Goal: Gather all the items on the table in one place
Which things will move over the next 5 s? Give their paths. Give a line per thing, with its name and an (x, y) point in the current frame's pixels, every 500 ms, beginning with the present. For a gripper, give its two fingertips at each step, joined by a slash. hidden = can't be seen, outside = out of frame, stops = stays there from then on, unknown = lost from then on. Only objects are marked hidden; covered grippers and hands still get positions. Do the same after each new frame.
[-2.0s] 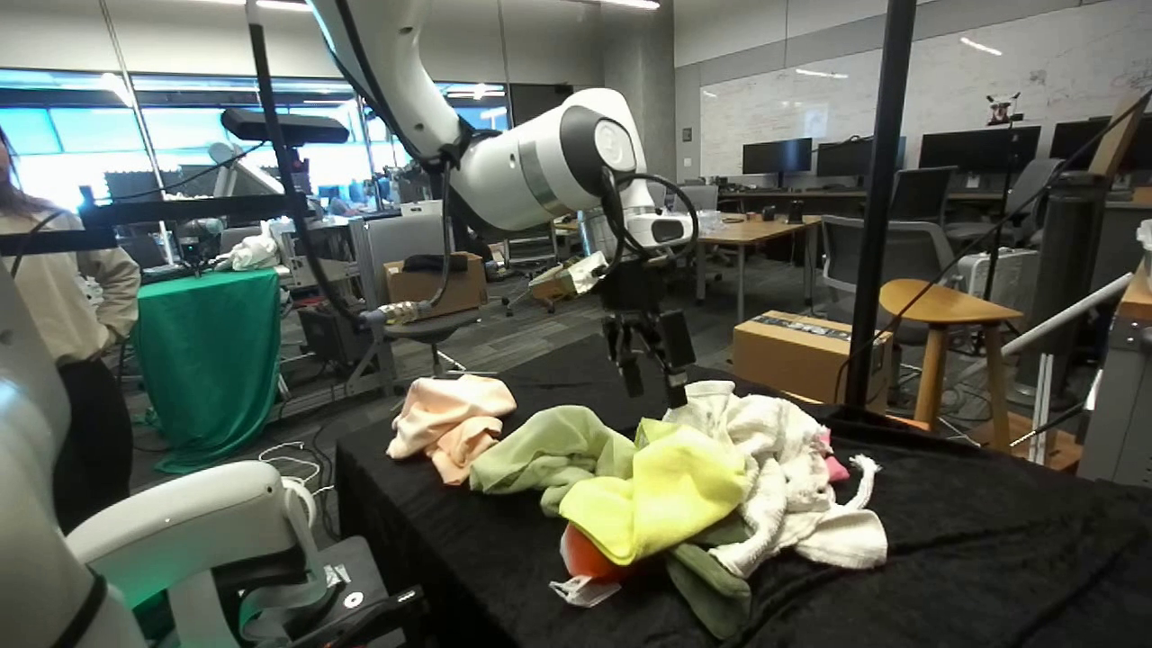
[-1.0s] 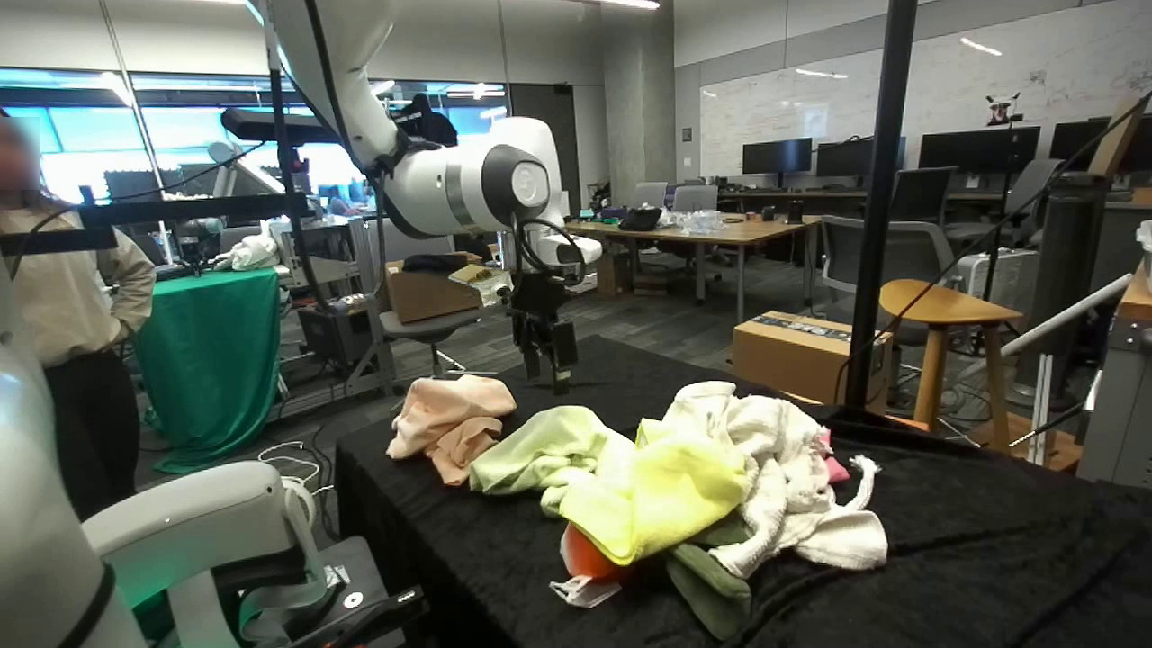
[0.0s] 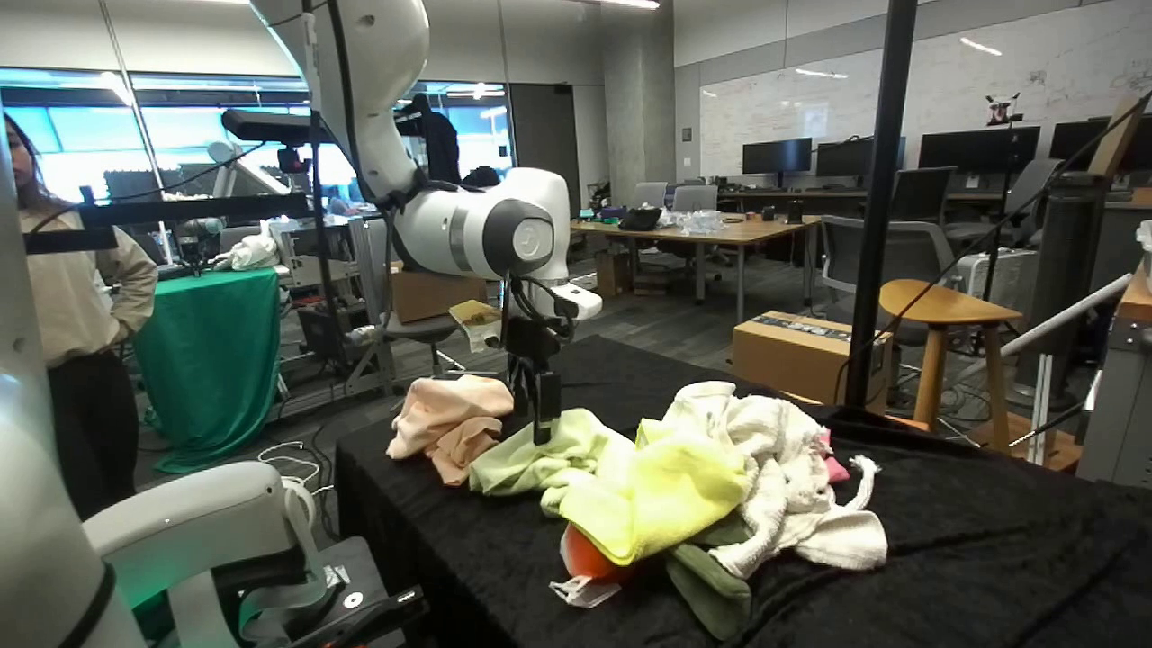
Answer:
light green cloth: (558, 457) (560, 461) (562, 463) (562, 463) (576, 452) (610, 425) (677, 412) (689, 431) (677, 443) (677, 437) (678, 431)
yellow cloth: (657, 493) (657, 493) (657, 493) (657, 493) (657, 493) (658, 495) (668, 499) (680, 503) (675, 488) (673, 494) (671, 499)
gripper: (542, 441)/(521, 416) (552, 458)/(532, 431) (558, 469)/(544, 447) (556, 464)/(551, 456) (570, 448)/(567, 445) (613, 407)/(611, 405) (699, 390)/(697, 388) (746, 437)/(744, 434) (731, 447)/(728, 443) (720, 443)/(706, 432) (714, 405)/(681, 385)

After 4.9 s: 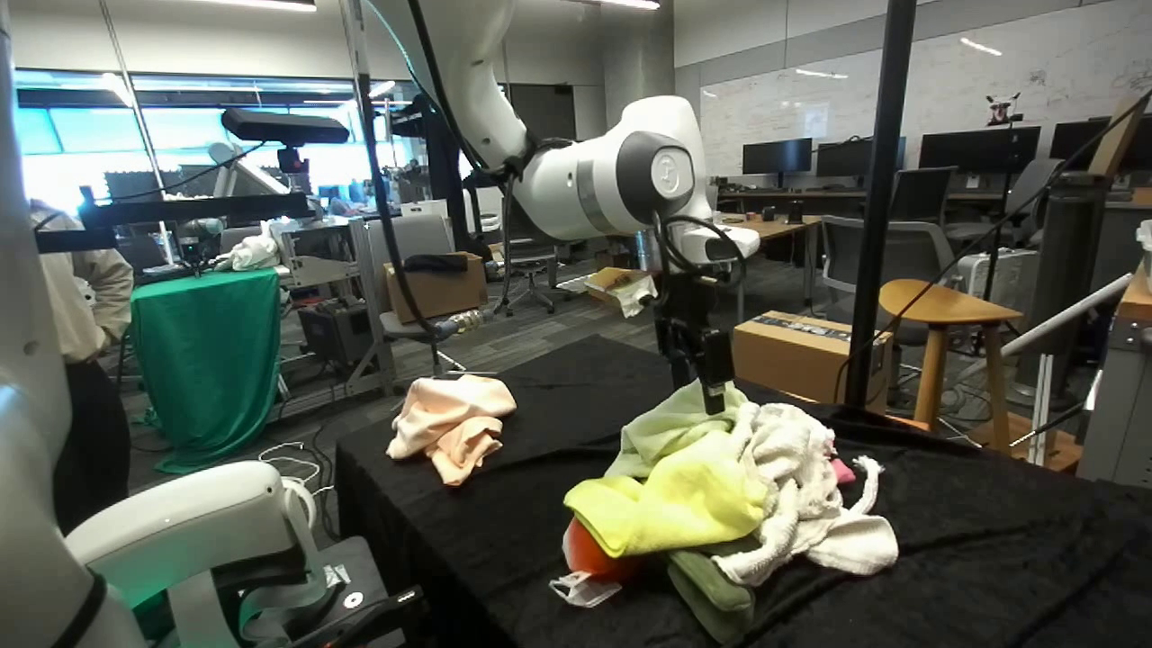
gripper: (716, 412)/(685, 392) (685, 382)/(647, 365) (604, 399)/(567, 377) (546, 414)/(517, 384) (513, 435)/(488, 399) (502, 438)/(478, 401) (500, 426)/(474, 390) (479, 414)/(453, 380) (464, 414)/(438, 381) (460, 424)/(435, 391) (456, 426)/(441, 405)

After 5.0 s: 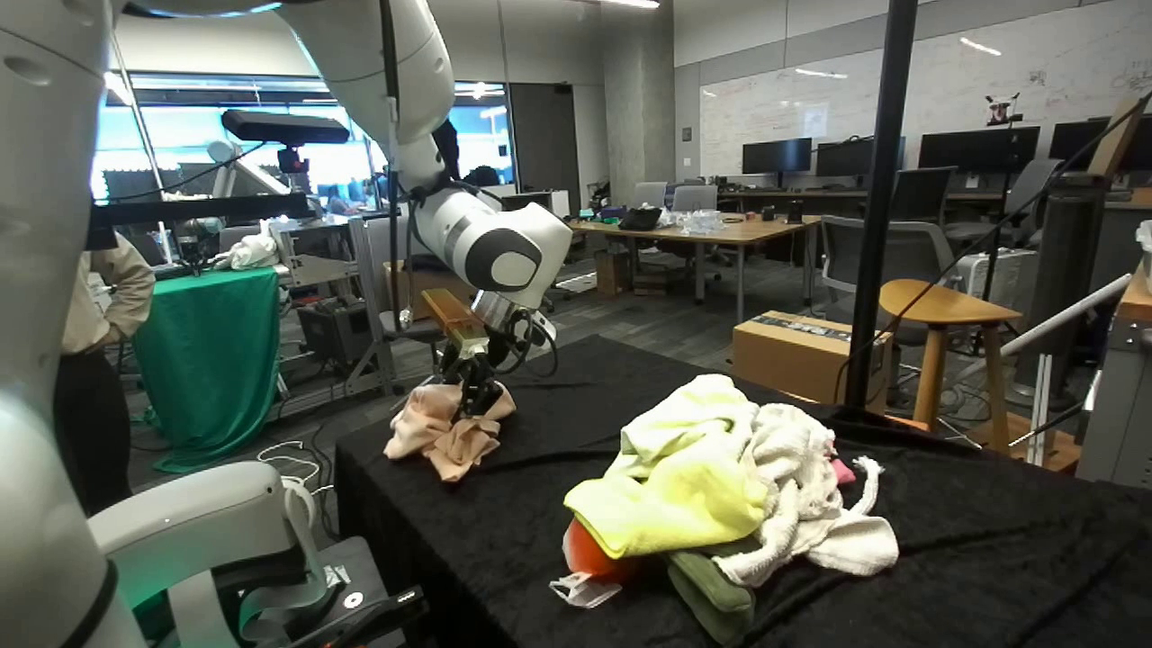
peach cloth: (450, 427) (472, 421) (495, 415) (520, 410) (544, 407) (575, 403) (625, 398) (658, 412) (665, 437) (665, 445) (655, 438)
gripper: (456, 426)/(441, 405) (458, 419)/(455, 415) (492, 400)/(489, 396) (540, 379)/(538, 374) (563, 363)/(560, 357) (575, 353)/(572, 347) (634, 362)/(632, 355) (693, 380)/(689, 374) (709, 435)/(705, 430) (719, 467)/(715, 461) (691, 449)/(673, 433)

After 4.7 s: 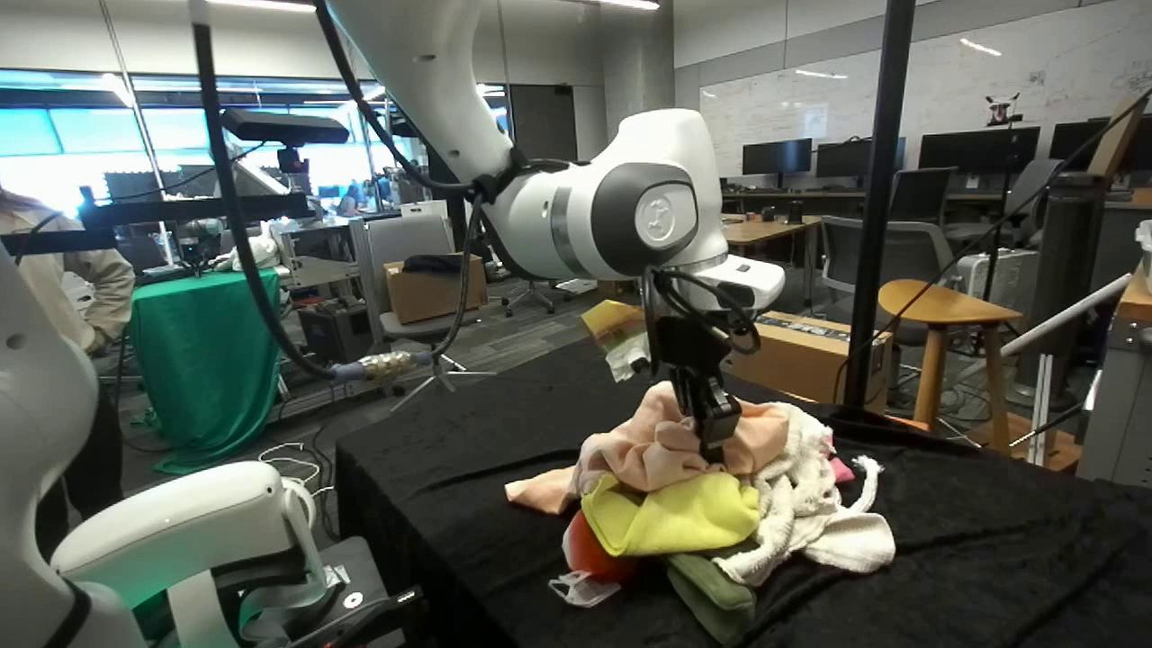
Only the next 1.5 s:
gripper: (713, 462)/(708, 457) (680, 431)/(653, 414) (632, 374)/(592, 363) (582, 370)/(539, 360)

